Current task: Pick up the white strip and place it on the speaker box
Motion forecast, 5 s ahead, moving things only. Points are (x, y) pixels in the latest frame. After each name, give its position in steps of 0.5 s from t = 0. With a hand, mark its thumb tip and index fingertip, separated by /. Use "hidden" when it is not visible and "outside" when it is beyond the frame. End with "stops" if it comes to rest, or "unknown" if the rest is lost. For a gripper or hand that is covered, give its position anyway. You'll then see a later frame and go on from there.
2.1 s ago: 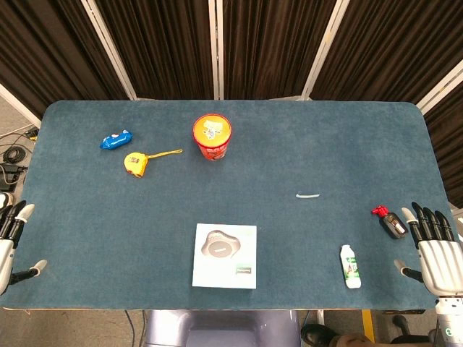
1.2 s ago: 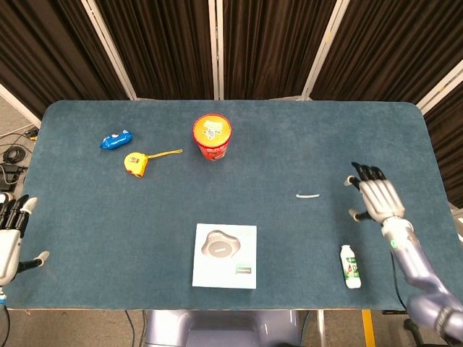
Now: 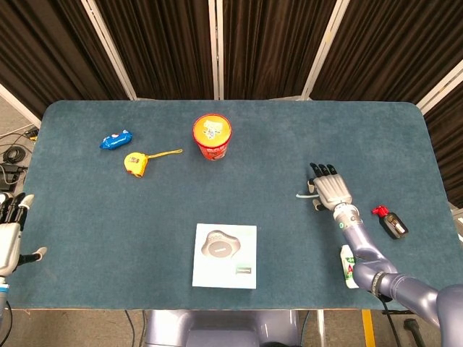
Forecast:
white strip: (307, 196) (307, 196) (304, 192) (277, 212) (238, 238) stops
left hand: (46, 248)/(33, 195) (46, 247)/(33, 194) (49, 248)/(38, 195) (51, 249)/(39, 196) (49, 249)/(38, 196) (51, 250)/(39, 197) (53, 250)/(43, 197) (101, 218)/(110, 179) (176, 221)/(197, 216) (211, 245)/(233, 230) (215, 253)/(236, 238)
right hand: (315, 201)/(311, 192) (313, 200)/(312, 194) (311, 195)/(309, 189) (281, 207)/(274, 202) (237, 234)/(230, 231) (234, 240)/(226, 236) (248, 233)/(239, 220) (355, 211)/(340, 172) (385, 233)/(391, 187) (391, 231)/(398, 184) (394, 229)/(403, 182)

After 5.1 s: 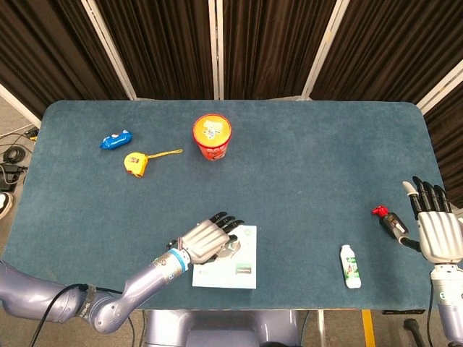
right hand: (394, 229)/(404, 182) (396, 228)/(406, 181) (397, 228)/(407, 180) (397, 227)/(409, 180) (398, 227)/(410, 179) (400, 226)/(411, 179) (401, 226)/(413, 179) (402, 226)/(415, 178) stops

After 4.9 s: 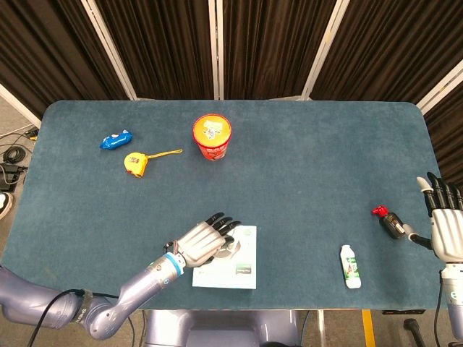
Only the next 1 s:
left hand: (213, 257)/(234, 241) (197, 226)/(216, 213) (111, 215)/(113, 163)
right hand: (404, 225)/(417, 177) (404, 225)/(418, 177) (399, 233)/(413, 181)

